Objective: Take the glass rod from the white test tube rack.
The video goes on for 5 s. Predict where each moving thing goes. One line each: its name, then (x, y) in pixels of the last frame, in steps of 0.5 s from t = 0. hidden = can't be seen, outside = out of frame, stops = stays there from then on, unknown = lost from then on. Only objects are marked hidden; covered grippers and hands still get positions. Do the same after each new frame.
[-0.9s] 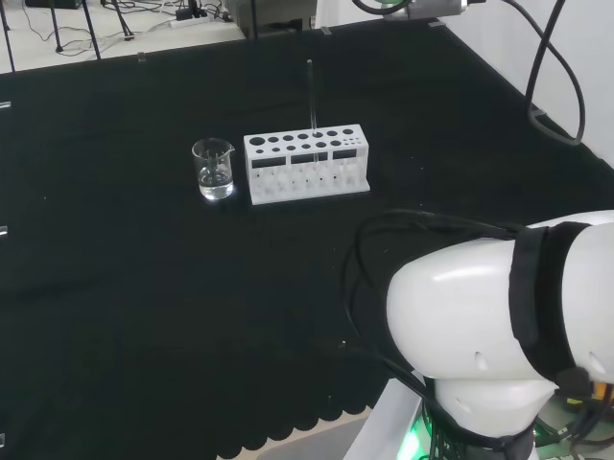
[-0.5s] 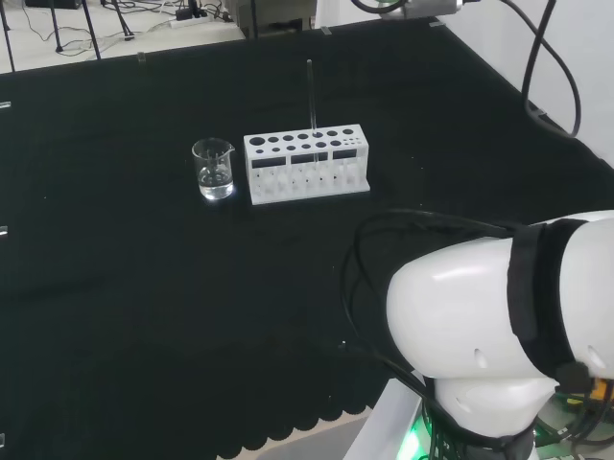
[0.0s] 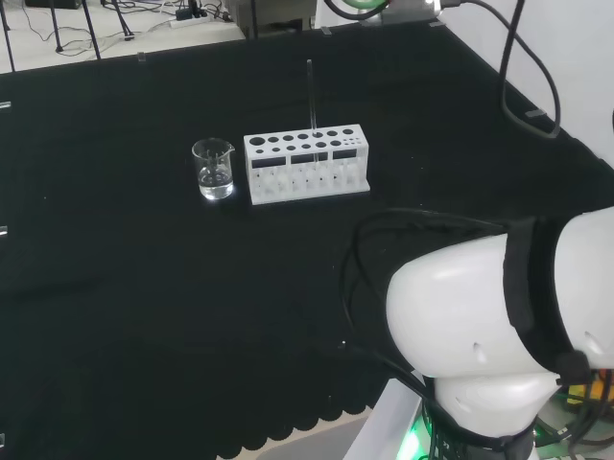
robot's hand: outside outside outside outside outside outside (284, 9) (292, 30) (300, 40) (311, 60) (302, 67)

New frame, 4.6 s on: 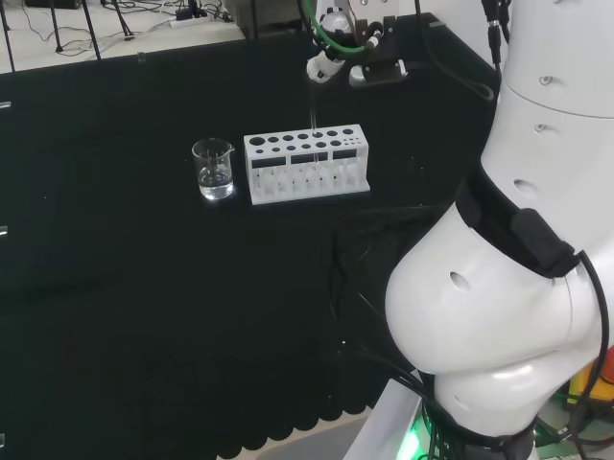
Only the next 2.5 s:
robot's hand: (311, 60) (301, 67) (297, 72) (311, 79) (307, 80) (301, 68)

